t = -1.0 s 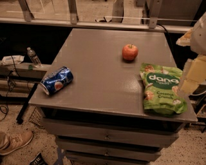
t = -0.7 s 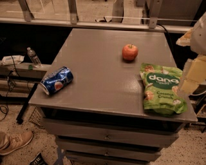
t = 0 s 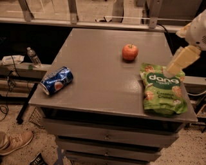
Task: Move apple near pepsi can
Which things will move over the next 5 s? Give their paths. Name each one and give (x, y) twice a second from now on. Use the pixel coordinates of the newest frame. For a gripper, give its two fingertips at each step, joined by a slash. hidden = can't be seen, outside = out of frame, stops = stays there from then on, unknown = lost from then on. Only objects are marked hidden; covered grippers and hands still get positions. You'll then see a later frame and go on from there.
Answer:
red apple: (130, 53) (130, 53) (130, 53) (130, 53) (130, 53) (130, 53) (130, 53) (129, 52) (126, 52) (122, 51) (114, 55)
robot gripper: (166, 75)/(176, 34) (157, 64)/(175, 31) (152, 63)/(171, 31) (143, 62)/(161, 33) (130, 62)/(147, 37) (124, 62)/(142, 40) (120, 62)/(138, 43) (119, 60)/(130, 46) (120, 57)/(125, 48) (116, 58)/(121, 46) (109, 64)/(113, 49)

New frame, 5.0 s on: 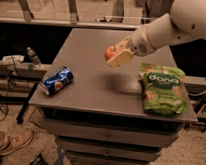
red apple: (114, 55) (107, 61) (99, 68) (92, 72) (86, 73) (83, 73) (80, 73) stops
robot gripper: (109, 64)/(113, 49) (101, 71)/(106, 55) (94, 77)/(98, 61) (87, 82)/(91, 66) (80, 83)/(85, 66) (78, 83)/(82, 67) (75, 83)/(80, 67) (74, 83)/(78, 66) (73, 83)/(78, 67) (73, 85)/(79, 64) (73, 92)/(83, 57)

